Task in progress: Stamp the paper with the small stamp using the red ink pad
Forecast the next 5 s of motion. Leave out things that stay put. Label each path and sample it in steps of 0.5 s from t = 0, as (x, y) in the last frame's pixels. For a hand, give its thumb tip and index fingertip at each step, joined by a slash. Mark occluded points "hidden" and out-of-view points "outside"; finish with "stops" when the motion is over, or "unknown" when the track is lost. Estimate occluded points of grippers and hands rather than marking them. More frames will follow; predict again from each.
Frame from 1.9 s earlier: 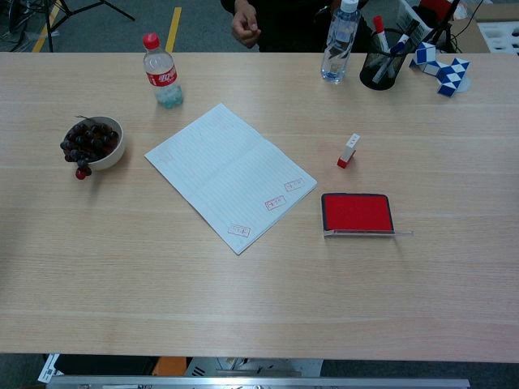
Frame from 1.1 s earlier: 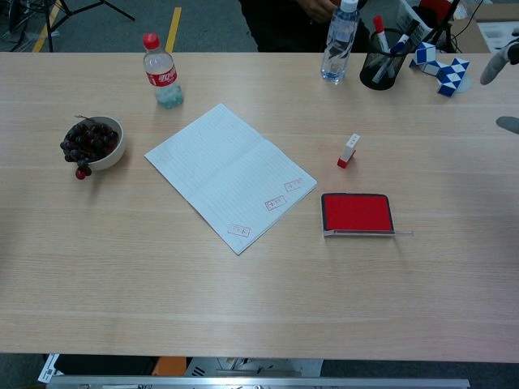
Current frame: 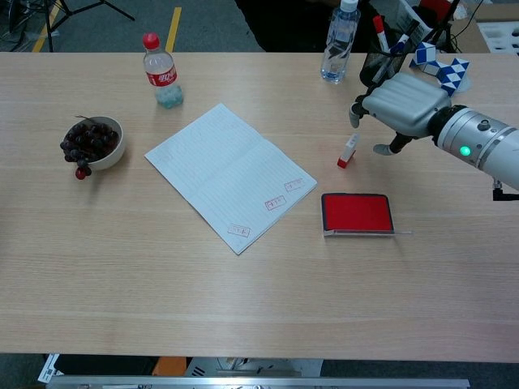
small white and red stamp: (349, 151) (349, 151) (349, 151) (352, 155) (353, 155) (348, 153) (352, 166) (354, 191) (347, 201) stops
five-fingered robot hand: (375, 148)/(355, 126) (364, 154)/(345, 134) (367, 160)/(349, 140) (362, 155)/(354, 143) (357, 155)/(350, 145) (352, 153)/(345, 144) (356, 167)/(348, 157) (360, 192)/(351, 184) (351, 202)/(344, 194) stops

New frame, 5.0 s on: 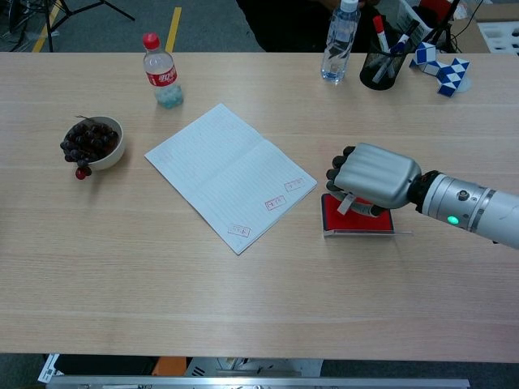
small white and red stamp: (347, 203) (334, 166) (303, 152) (282, 154) (272, 158) (269, 161) (270, 161) (270, 161) (269, 159) (288, 147) (329, 138)
five-fingered robot hand: (351, 205)/(343, 198) (339, 167)/(331, 159) (307, 153)/(298, 144) (285, 154)/(277, 145) (276, 158)/(268, 150) (274, 162)/(265, 154) (275, 163)/(266, 155) (274, 164)/(266, 156) (274, 161)/(265, 153) (292, 149)/(284, 141) (333, 141)/(324, 132)

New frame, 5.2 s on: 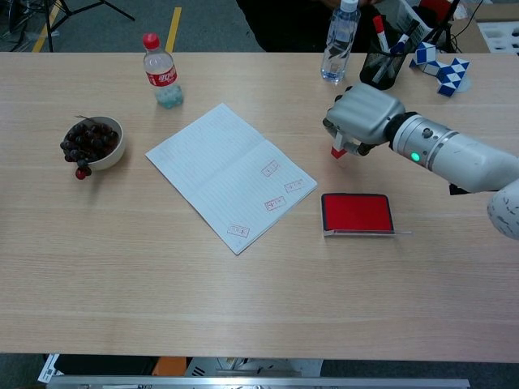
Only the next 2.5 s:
small white and red stamp: (341, 142) (348, 152) stops
five-fingered robot hand: (345, 145)/(337, 136) (351, 156)/(343, 147) (351, 157)/(342, 148) (354, 151)/(338, 135) (398, 125)/(382, 107) (455, 100)/(450, 88)

